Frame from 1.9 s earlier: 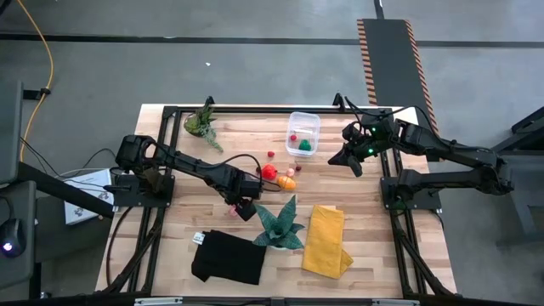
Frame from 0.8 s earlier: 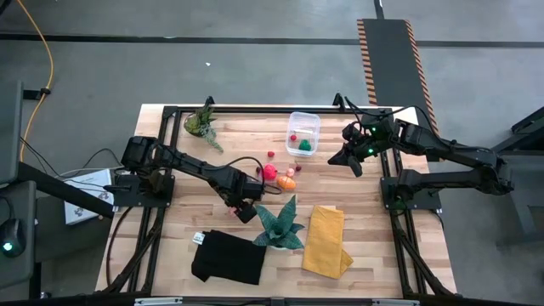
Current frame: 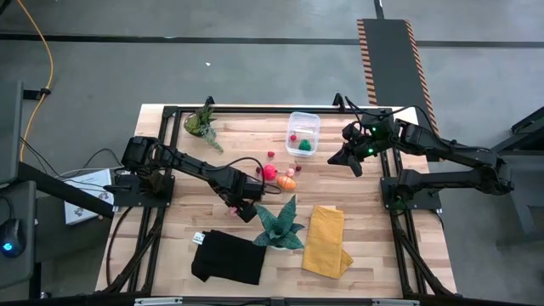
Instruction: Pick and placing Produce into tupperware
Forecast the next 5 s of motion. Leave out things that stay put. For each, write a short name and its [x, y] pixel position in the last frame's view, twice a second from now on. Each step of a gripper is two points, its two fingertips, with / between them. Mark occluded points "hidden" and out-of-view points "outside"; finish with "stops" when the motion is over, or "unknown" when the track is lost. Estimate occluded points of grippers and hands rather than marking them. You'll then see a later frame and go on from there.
robot's left gripper: [233, 201]/[241, 209] [233, 200]/[241, 209] [233, 200]/[241, 208] [234, 202]/[239, 206] [237, 200]/[242, 205] [241, 189]/[245, 194] [244, 169]/[249, 174] [247, 158]/[251, 164] [238, 138]/[243, 144] [223, 116]/[228, 121] [224, 99]/[228, 105]

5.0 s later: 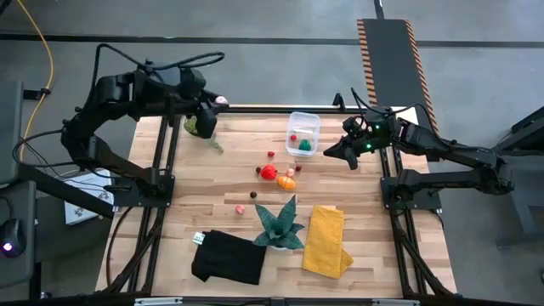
pink toy peach: [221, 102] [235, 99] [246, 96] [258, 97] [269, 98] [274, 102] [278, 106] [277, 106] [277, 107] hidden hidden
robot's left gripper: [224, 99]/[228, 105] [239, 98]/[241, 105] [251, 96]/[252, 101] [265, 95]/[267, 100] [274, 96]/[276, 101] [280, 107]/[282, 112] [282, 106]/[284, 111] [278, 106]/[281, 111] [278, 106]/[281, 111] [286, 115]/[289, 121] [292, 121]/[294, 126]

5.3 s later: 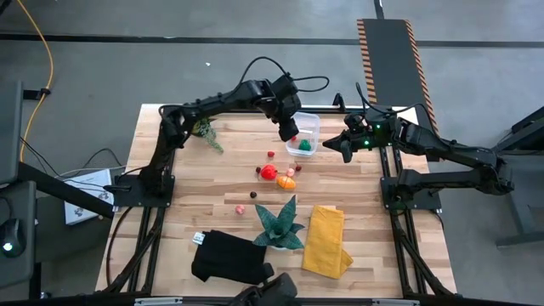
robot's left gripper: [291, 124]/[294, 129] [292, 126]/[295, 131] [293, 131]/[295, 136] [296, 137]/[298, 142] stops

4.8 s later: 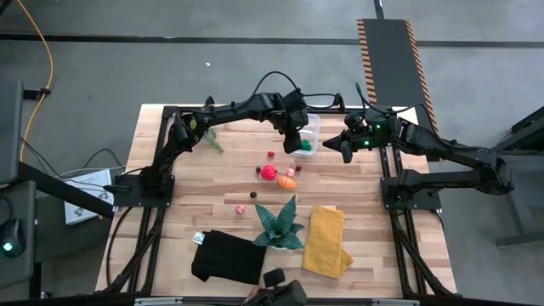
robot's left gripper: [297, 134]/[299, 141] [294, 132]/[294, 132] [286, 123]/[286, 123] [268, 125]/[268, 125] [245, 130]/[245, 130] [229, 131]/[229, 131] [218, 154]/[218, 154] [217, 175]/[217, 176] [217, 193]/[217, 193] [224, 194]/[223, 197] [231, 191]/[229, 200]

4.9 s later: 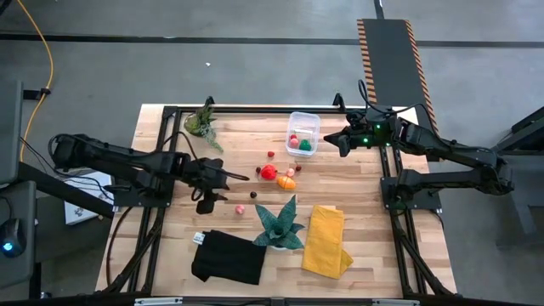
robot's left gripper: [229, 190]/[228, 199] [235, 198]/[232, 207] [240, 200]/[236, 210] [241, 199]/[235, 213] [241, 201]/[235, 215] [243, 203]/[237, 217] [245, 204]/[239, 218] [244, 205]/[239, 217] [242, 209]/[239, 216] [245, 206]/[242, 213] [248, 199]/[245, 206]

